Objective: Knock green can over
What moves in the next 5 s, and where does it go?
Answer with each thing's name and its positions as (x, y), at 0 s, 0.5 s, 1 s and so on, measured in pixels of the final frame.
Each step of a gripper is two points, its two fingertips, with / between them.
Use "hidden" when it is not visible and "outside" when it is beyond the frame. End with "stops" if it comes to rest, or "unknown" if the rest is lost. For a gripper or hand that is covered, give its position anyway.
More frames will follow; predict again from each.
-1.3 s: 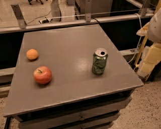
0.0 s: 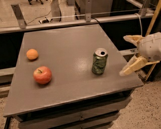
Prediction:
green can: (100, 61) (100, 61) (100, 61) (100, 61) (100, 61) (100, 61) (100, 60) (100, 58) (103, 49) (115, 25) (113, 18)
robot gripper: (121, 74)/(124, 38) (111, 68)/(116, 32) (106, 66)/(110, 32) (103, 66)/(107, 36) (97, 65)/(104, 39) (94, 67)/(103, 41) (91, 64)/(100, 43) (90, 59)/(95, 44) (92, 48)/(95, 37) (100, 28)/(103, 19) (98, 26)/(97, 16)

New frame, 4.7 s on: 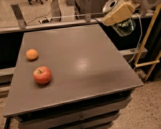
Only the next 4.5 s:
green can: (119, 17) (110, 19) (102, 22) (83, 38) (76, 49) (82, 54) (81, 57) (77, 59) stops
robot gripper: (102, 22)/(105, 12) (96, 27)/(95, 17) (89, 32)/(87, 21) (74, 47)/(72, 36) (69, 58)/(67, 47) (75, 64)/(74, 52) (77, 68)/(75, 50) (79, 70)/(76, 44) (87, 67)/(78, 40) (104, 63)/(95, 34)

